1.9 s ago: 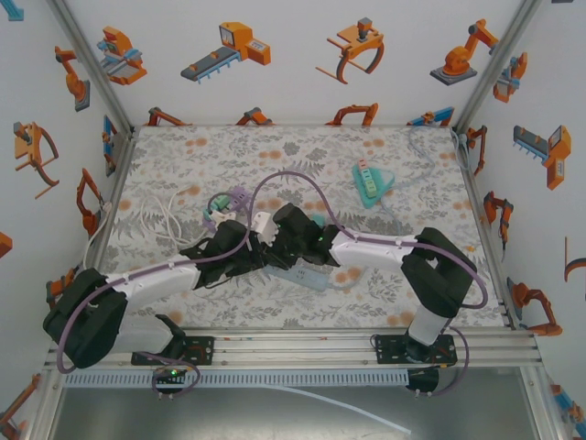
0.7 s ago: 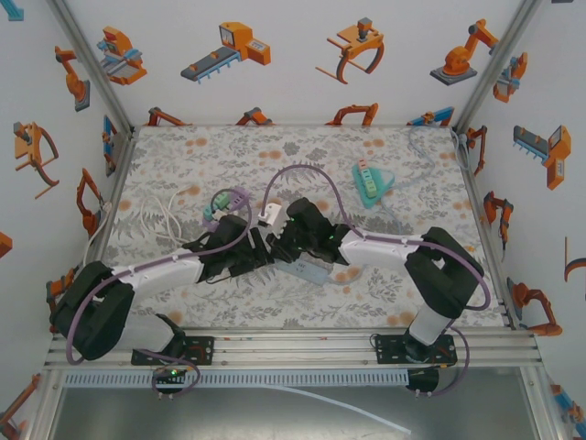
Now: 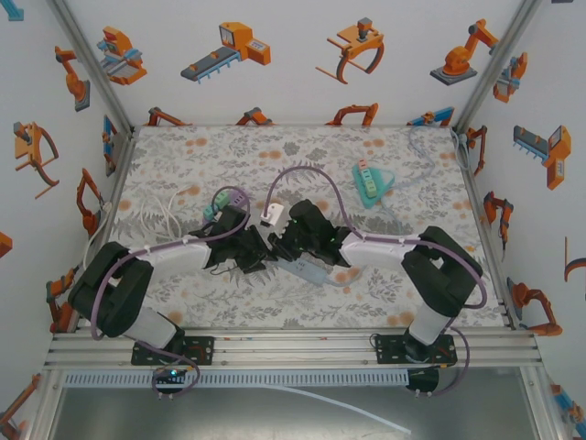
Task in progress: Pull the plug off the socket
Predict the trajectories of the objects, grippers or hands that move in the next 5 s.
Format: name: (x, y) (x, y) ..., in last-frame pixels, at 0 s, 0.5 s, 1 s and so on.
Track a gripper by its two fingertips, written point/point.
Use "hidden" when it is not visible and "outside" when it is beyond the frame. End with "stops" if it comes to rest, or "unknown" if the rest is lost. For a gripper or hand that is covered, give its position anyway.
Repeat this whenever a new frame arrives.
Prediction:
teal triangular power strip: (372, 185) (372, 185) (372, 185) (372, 185) (372, 185) (372, 185) (371, 185) (340, 196) (310, 208) (301, 216) (296, 223)
green plug: (371, 189) (371, 189) hidden (371, 189) hidden hidden (370, 189) (347, 198) (323, 207) (316, 214) (312, 219)
light teal plug: (366, 176) (366, 176) hidden (366, 176) (366, 176) hidden (365, 176) (337, 190) (309, 204) (300, 213) (297, 220)
pink plug: (363, 165) (363, 165) (363, 165) (363, 165) (363, 165) hidden (362, 165) (328, 184) (295, 203) (285, 213) (281, 221)
brownish pink plug: hidden (272, 250) (316, 225) (317, 229) (315, 235) (315, 235) (315, 235) (314, 239) (312, 244) stops
salmon plug: hidden hidden (318, 244) (318, 245) (318, 249) (318, 249) (318, 249) (320, 253) (322, 257) stops
dark teal plug: hidden hidden (315, 224) (316, 221) (316, 217) (316, 217) (316, 217) (311, 223) (305, 228) (301, 235) (297, 242)
robot's left gripper: (259, 256)/(269, 249) (261, 253)/(270, 246) (243, 241)/(264, 237) (265, 237)/(289, 252) (262, 236)/(286, 250) (257, 236)/(282, 249) (251, 239)/(276, 252) (246, 239)/(271, 251) (239, 240)/(266, 250) (228, 239)/(258, 244) (225, 218)/(256, 216)
robot's right gripper: (264, 244)/(268, 236) (260, 233)/(266, 225) (326, 192)/(334, 194) (317, 212)/(324, 216) (324, 211)/(336, 218) (355, 165)/(387, 173) (386, 165)/(402, 180) (367, 163)/(380, 170) (306, 181)/(318, 178) (284, 207)/(292, 200) (293, 184)/(304, 168)

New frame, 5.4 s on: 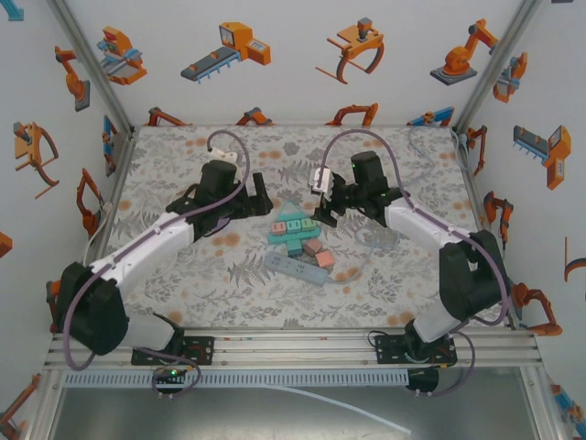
green plug: (309, 224) (308, 224) (308, 224) (308, 223) (308, 222) (306, 221) (305, 221) (305, 221) (306, 219) (309, 210) (317, 215)
robot's left gripper: (240, 192)/(269, 189) (262, 197)/(287, 194) (272, 208)/(290, 206) (274, 207)/(291, 205) (275, 206)/(291, 204) (275, 200)/(291, 198) (274, 196)/(289, 194) (277, 194)/(295, 197) (284, 200)/(300, 203) (279, 200)/(297, 202) (262, 201)/(287, 204)
robot's right gripper: (304, 210)/(309, 187) (302, 225)/(301, 208) (298, 228)/(297, 216) (297, 225)/(296, 216) (297, 226)/(295, 216) (294, 224)/(293, 215) (293, 224)/(292, 214) (294, 225)/(293, 215) (293, 222)/(292, 212) (296, 208)/(300, 199) (321, 198)/(329, 199)

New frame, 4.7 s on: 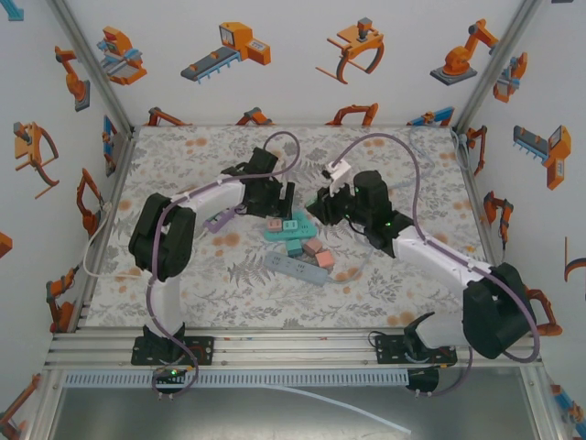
green plug: (311, 205) (321, 221) (327, 234) (329, 237) stops
robot's left gripper: (273, 203)/(294, 205) (260, 196)/(288, 202) (271, 238)/(295, 253) (265, 228)/(291, 244) (243, 211)/(272, 220) (239, 184)/(270, 186) (242, 183)/(273, 184) (252, 193)/(281, 194) (263, 206)/(287, 207) (272, 209)/(286, 209) (272, 209)/(283, 209)
robot's right gripper: (307, 195)/(314, 189) (324, 202)/(332, 205) (332, 217)/(339, 222) (332, 220)/(344, 229) (346, 205)/(361, 211) (319, 206)/(328, 188) (290, 233)/(286, 213) (286, 240)/(282, 225) (283, 236)/(281, 225) (280, 234)/(278, 225) (279, 232)/(277, 223)

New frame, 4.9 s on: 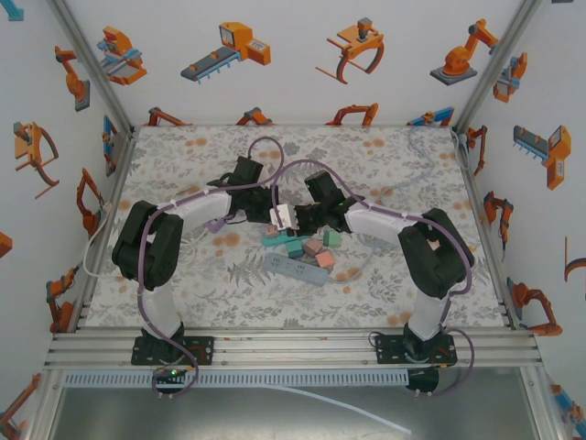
light teal plug: hidden hidden hidden hidden (304, 213) (331, 204) (327, 215) (327, 221) hidden hidden hidden
robot's left gripper: (272, 209)/(284, 208) (272, 209)/(283, 209) (272, 209)/(283, 209) (270, 208)/(284, 208) (256, 206)/(278, 206) (264, 203)/(289, 211) (270, 229)/(293, 246) (266, 227)/(291, 243) (262, 225)/(289, 240) (245, 212)/(274, 222) (237, 186)/(266, 187)
robot's right gripper: (279, 233)/(278, 224) (279, 234)/(277, 225) (279, 233)/(276, 223) (277, 229)/(276, 218) (302, 206)/(308, 199) (337, 191)/(343, 194) (331, 201)/(337, 205) (329, 205)/(336, 210) (337, 201)/(348, 207) (322, 180)/(335, 176) (283, 231)/(285, 209)

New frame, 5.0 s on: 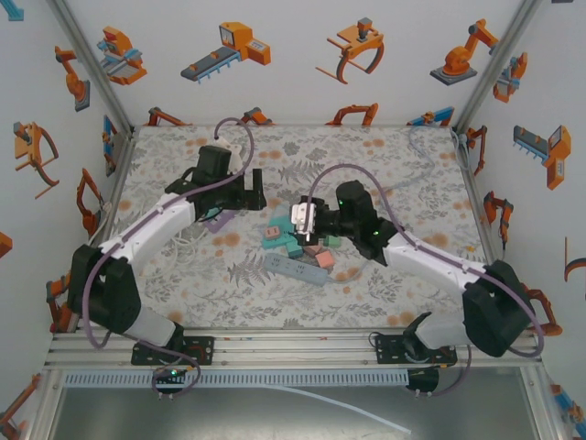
robot's left gripper: (237, 186)/(266, 187) (250, 190)/(275, 190) (255, 200)/(281, 201) (258, 202)/(280, 204) (269, 204)/(285, 205) (272, 204)/(286, 206) (273, 204)/(287, 206) (275, 204)/(288, 205) (276, 202)/(288, 204) (276, 202)/(287, 203) (265, 205)/(282, 207)
robot's right gripper: (283, 230)/(285, 208) (267, 235)/(264, 215) (265, 242)/(262, 225) (265, 240)/(263, 228) (264, 238)/(262, 229) (263, 239)/(262, 229) (263, 239)/(261, 230) (262, 238)/(261, 228) (263, 236)/(262, 226) (264, 238)/(262, 228) (263, 244)/(261, 234)

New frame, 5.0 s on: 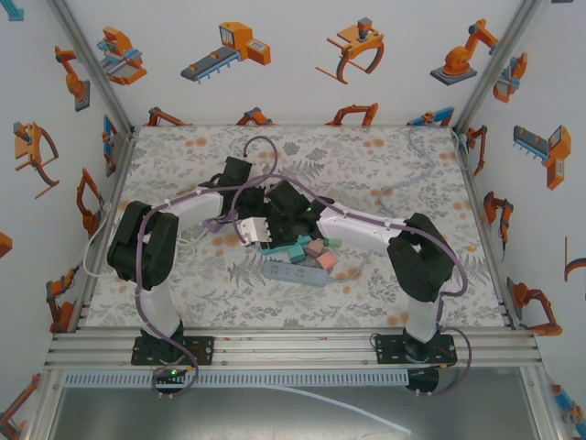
pink plug: hidden hidden hidden hidden hidden hidden (325, 222) (345, 249) (342, 251) (344, 250) (346, 249)
robot's left gripper: (265, 205)/(282, 207) (262, 211)/(282, 211) (263, 217)/(275, 216) (266, 219)/(275, 218) (268, 218)/(277, 217) (267, 217)/(277, 215) (254, 207)/(273, 206) (255, 218)/(279, 232) (212, 222)/(244, 227) (183, 219)/(216, 213) (156, 220)/(182, 197)
robot's right gripper: (263, 244)/(261, 234) (263, 244)/(261, 234) (260, 246)/(258, 236) (259, 243)/(258, 234) (260, 244)/(258, 234) (265, 234)/(265, 222) (335, 197)/(343, 195) (349, 241)/(356, 245) (344, 236)/(354, 242) (353, 211)/(368, 217) (254, 160)/(269, 155)

